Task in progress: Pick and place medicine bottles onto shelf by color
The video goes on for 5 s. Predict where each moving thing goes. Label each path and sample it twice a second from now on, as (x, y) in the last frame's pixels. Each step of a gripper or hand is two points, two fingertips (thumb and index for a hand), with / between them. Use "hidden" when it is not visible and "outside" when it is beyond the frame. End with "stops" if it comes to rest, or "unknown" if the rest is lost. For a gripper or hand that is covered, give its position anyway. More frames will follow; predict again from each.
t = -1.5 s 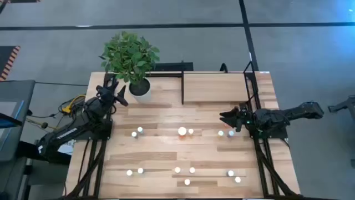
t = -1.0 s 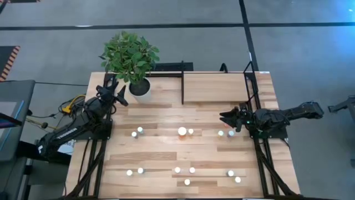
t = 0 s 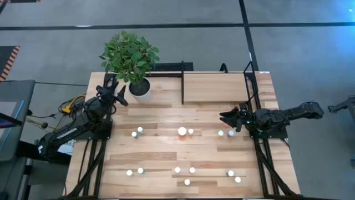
robot's left gripper: (119, 82)/(125, 85) (119, 82)/(125, 85) (119, 82)/(125, 85) (122, 84)/(127, 86) (133, 94)/(134, 95) (133, 94)/(134, 95) (133, 94)/(134, 95) (136, 94)/(137, 94) (141, 106)/(147, 106) (140, 120)/(148, 120) (137, 126)/(145, 126)

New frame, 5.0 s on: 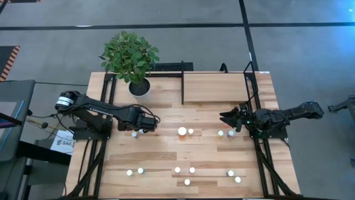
robot's left gripper: (137, 126)/(145, 126) (137, 127)/(145, 127) (138, 129)/(145, 129) (139, 128)/(145, 129) (142, 126)/(146, 127) (157, 116)/(160, 117) (173, 115)/(176, 117) (183, 113)/(185, 115) (184, 112)/(186, 115) (183, 111)/(186, 114) (177, 107)/(183, 113)

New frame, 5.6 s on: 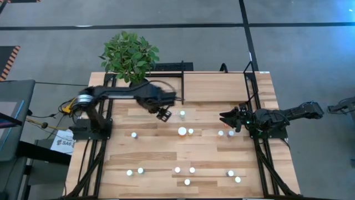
robot's left gripper: (152, 110)/(159, 115) (129, 125)/(137, 126) (130, 132)/(141, 131) (133, 135)/(141, 135) (136, 135)/(140, 134) (144, 127)/(147, 127) (161, 123)/(164, 124) (172, 120)/(175, 122) (175, 117)/(178, 120) stops

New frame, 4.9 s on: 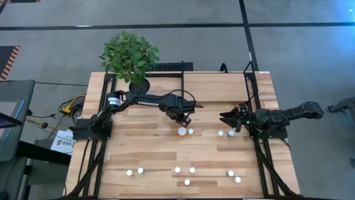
robot's left gripper: (175, 116)/(179, 119) (176, 112)/(181, 117) (169, 102)/(174, 108) (151, 102)/(156, 108) (135, 100)/(139, 105) (135, 103)/(138, 108) (137, 104)/(140, 110) stops
robot's right gripper: (219, 119)/(219, 114) (219, 119)/(219, 114) (219, 119)/(219, 114) (219, 119)/(219, 114) (219, 119)/(219, 114) (219, 119)/(219, 114) (219, 119)/(219, 114) (219, 119)/(219, 114) (219, 119)/(219, 114) (222, 105)/(223, 103) (226, 99)/(226, 97)

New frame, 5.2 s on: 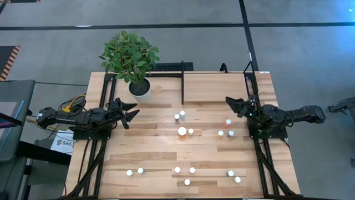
red bottle with white cap: (227, 123) (227, 123) (227, 123) (227, 123) (227, 123) (227, 123) (227, 123) (227, 123) (227, 122) (227, 119) (229, 106)
robot's right gripper: (226, 99)/(226, 97) (224, 97)/(226, 95) (221, 99)/(227, 102) (226, 115)/(234, 119) (226, 120)/(235, 124) (225, 122)/(234, 124) (222, 122)/(231, 123) (223, 123)/(230, 123) (224, 123)/(228, 123) (223, 120)/(228, 121) (226, 105)/(231, 106)

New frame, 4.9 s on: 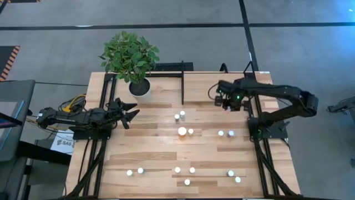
red bottle with white cap: (229, 108) (230, 97) (232, 86) (231, 83) (230, 79) stops
gloved hand: outside outside (234, 198)/(236, 194) (235, 189)/(236, 186) (235, 180)/(236, 177) outside outside outside outside outside outside
robot's right gripper: (225, 109)/(230, 110) (229, 94)/(233, 97) (228, 85)/(231, 89) (227, 78)/(230, 83) (227, 76)/(230, 80) (227, 75)/(230, 81) (225, 73)/(231, 79) (224, 83)/(232, 87) (225, 106)/(232, 107) (219, 123)/(227, 125) (215, 130)/(223, 132)

